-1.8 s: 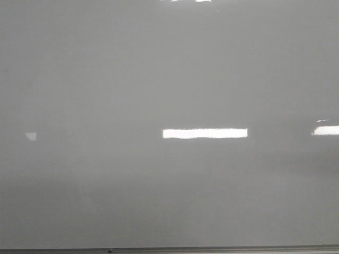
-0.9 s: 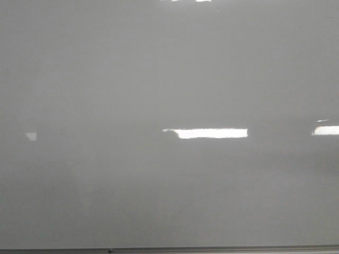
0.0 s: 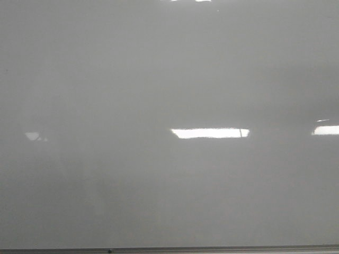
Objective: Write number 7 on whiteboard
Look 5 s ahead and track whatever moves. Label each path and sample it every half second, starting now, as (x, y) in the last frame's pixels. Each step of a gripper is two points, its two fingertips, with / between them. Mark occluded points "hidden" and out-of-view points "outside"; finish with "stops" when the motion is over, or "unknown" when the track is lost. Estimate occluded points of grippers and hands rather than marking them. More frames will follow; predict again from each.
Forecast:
marker with taped red piece: hidden hidden hidden hidden hidden hidden hidden hidden hidden (43, 5) (120, 51)
left gripper: outside outside outside outside outside outside outside outside outside (25, 48)/(36, 34) (89, 96)/(102, 83)

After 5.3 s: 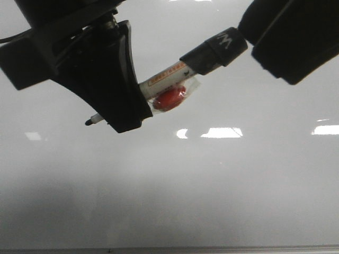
marker with taped red piece: (169, 80) (170, 80) (172, 78) (196, 63) (246, 23) (203, 23) (193, 26) (220, 28) (206, 69) (218, 34) (223, 17)
left gripper: (129, 127)/(144, 114) (130, 126)/(145, 113) (115, 94)/(130, 80) (96, 57)/(112, 40) outside outside outside outside outside (145, 57)/(160, 25) (183, 76)/(197, 52)
right gripper: (266, 65)/(247, 33) (203, 84)/(197, 53) (194, 80)/(190, 56) (218, 63)/(213, 44) (267, 22)/(261, 11) (216, 24)/(212, 13) (204, 27)/(201, 16) (233, 28)/(230, 18) (219, 67)/(215, 57) (258, 32)/(246, 21) (275, 17)/(259, 5)

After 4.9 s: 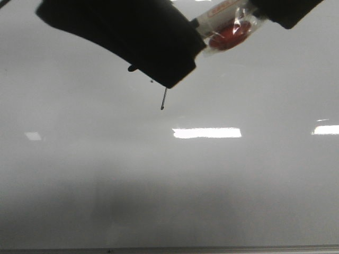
marker with taped red piece: (224, 18) (222, 16) (185, 22) (31, 1) hidden hidden hidden hidden hidden hidden hidden
left gripper: (181, 76)/(195, 50) (190, 78)/(202, 57) (153, 74)/(164, 57) (13, 30)/(20, 16) outside outside outside outside outside outside outside
right gripper: (275, 17)/(260, 5) (274, 16)/(258, 4) (290, 11)/(278, 1) (331, 4)/(321, 0) (331, 4)/(321, 0) (331, 4)/(321, 0) (331, 4)/(321, 0) outside outside outside outside

